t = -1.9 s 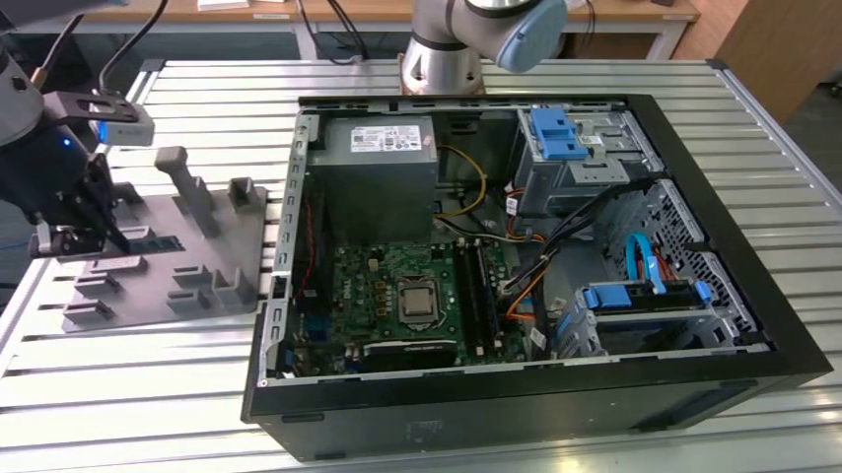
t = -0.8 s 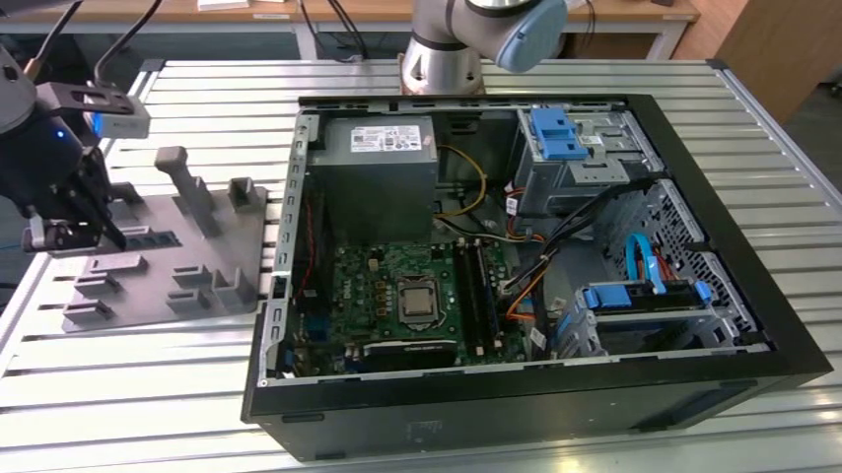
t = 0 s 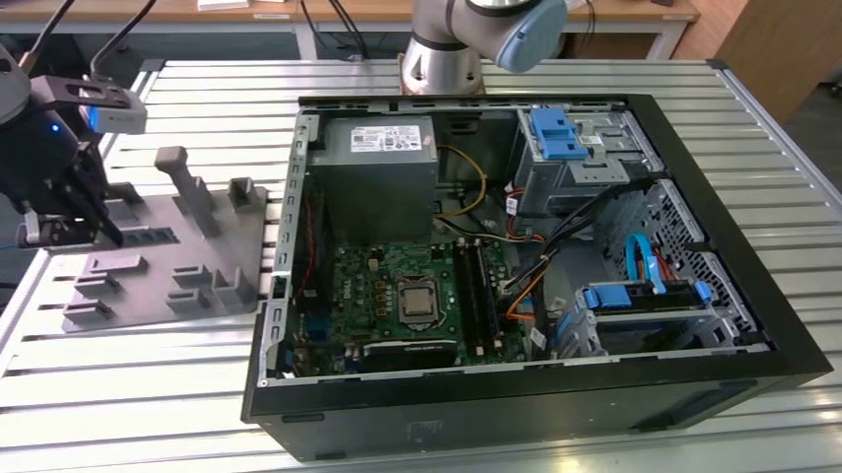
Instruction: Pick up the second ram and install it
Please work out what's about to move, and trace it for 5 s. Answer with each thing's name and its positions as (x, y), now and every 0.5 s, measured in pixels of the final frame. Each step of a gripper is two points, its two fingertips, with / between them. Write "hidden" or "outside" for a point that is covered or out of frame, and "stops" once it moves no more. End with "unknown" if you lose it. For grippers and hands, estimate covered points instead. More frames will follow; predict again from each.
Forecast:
blue RAM stick: (111, 242) (108, 239) (106, 237) (104, 235) (101, 231) (99, 229) (97, 226) (94, 224) (92, 222) (89, 219) (86, 216)
gripper: (115, 245)/(114, 248) (113, 243)/(112, 246) (111, 241)/(110, 243) (109, 238)/(108, 241) (107, 236)/(106, 239) (105, 233)/(104, 236) (102, 231)/(101, 234) (100, 229)/(99, 232) (98, 226)/(97, 229) stops

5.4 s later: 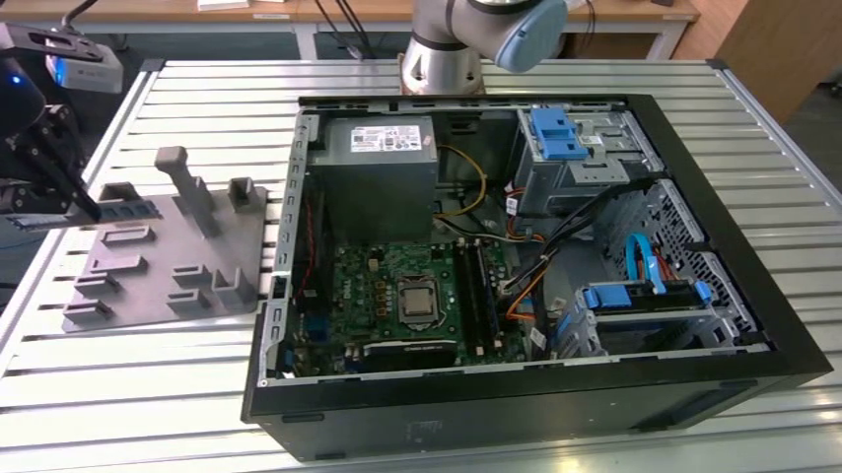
blue RAM stick: (84, 214) (82, 213) (79, 211) (77, 208) (74, 205) (71, 202) (68, 199) (65, 195) (62, 192) (59, 188) (55, 185)
gripper: (92, 220)/(91, 223) (90, 218)/(89, 221) (88, 215)/(87, 218) (86, 213)/(84, 216) (83, 210)/(82, 213) (80, 207)/(79, 210) (77, 204)/(76, 207) (74, 200)/(73, 203) (72, 197)/(70, 200) (69, 194)/(68, 197) (66, 191)/(65, 194)

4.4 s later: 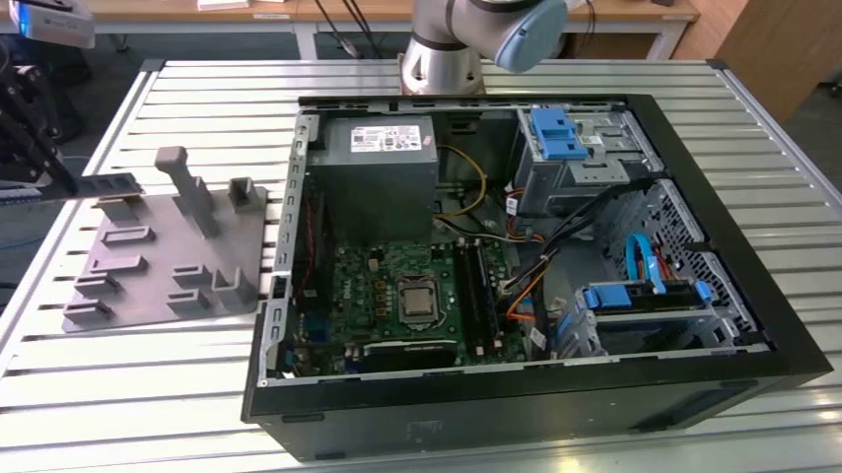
blue RAM stick: (59, 189) (56, 185) (52, 182) (49, 178) (45, 174) (42, 170) (39, 166) (35, 162) (33, 158) (29, 154) (25, 150)
gripper: (69, 195)/(68, 198) (66, 191)/(65, 194) (64, 188)/(62, 191) (60, 184)/(59, 187) (56, 180)/(55, 183) (53, 176)/(51, 179) (49, 173)/(48, 176) (46, 169)/(45, 172) (43, 166)/(42, 169) (40, 162)/(38, 165) (37, 158)/(35, 162)

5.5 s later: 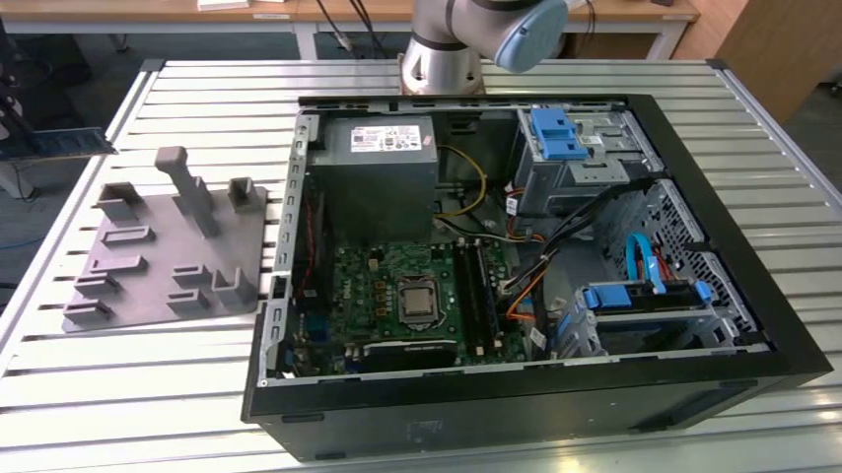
blue RAM stick: (22, 146) (19, 141) (14, 136) (11, 132) (9, 129) (12, 127) (20, 127) (27, 127) (42, 127) (58, 126) (73, 126)
gripper: (33, 154)/(32, 158) (30, 151)/(28, 154) (26, 147)/(24, 150) (22, 142)/(20, 145) (18, 138)/(16, 141) (18, 138)/(16, 141) (24, 138)/(22, 141) (39, 137)/(38, 140) (56, 137)/(55, 140) (71, 136)/(69, 140) (86, 136)/(84, 139)

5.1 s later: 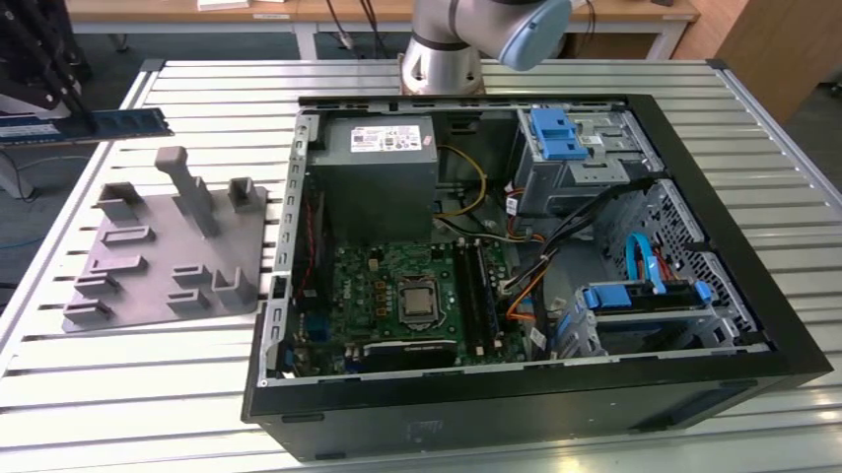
blue RAM stick: (76, 126) (91, 126) (106, 126) (120, 125) (135, 125) (151, 125) (167, 124) (184, 124) (200, 124) (216, 124) (231, 124)
gripper: (88, 136)/(87, 139) (102, 136)/(101, 139) (116, 135)/(115, 138) (133, 135)/(132, 138) (148, 135)/(147, 138) (163, 134)/(162, 137) (178, 134)/(177, 137) (193, 134)/(192, 137) (210, 133)/(209, 136) (226, 133)/(226, 136) (241, 132)/(240, 136)

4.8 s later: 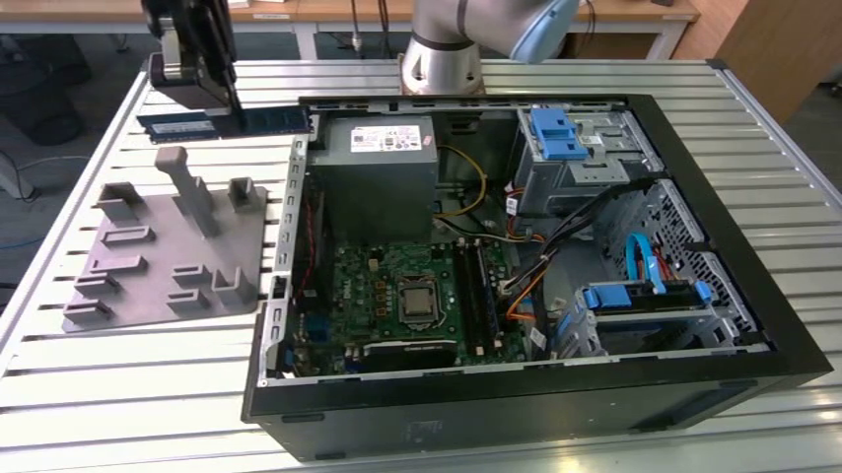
blue RAM stick: (225, 124) (240, 124) (255, 123) (270, 122) (284, 122) (298, 122) (312, 122) (323, 122) (335, 122) (347, 121) (358, 121)
gripper: (235, 133)/(234, 136) (249, 132)/(249, 135) (264, 132)/(264, 135) (278, 132)/(278, 135) (293, 131)/(293, 134) (307, 131)/(307, 134) (318, 131)/(318, 134) (326, 130)/(326, 134) (339, 130)/(339, 133) (354, 130)/(354, 133) (365, 130)/(365, 133)

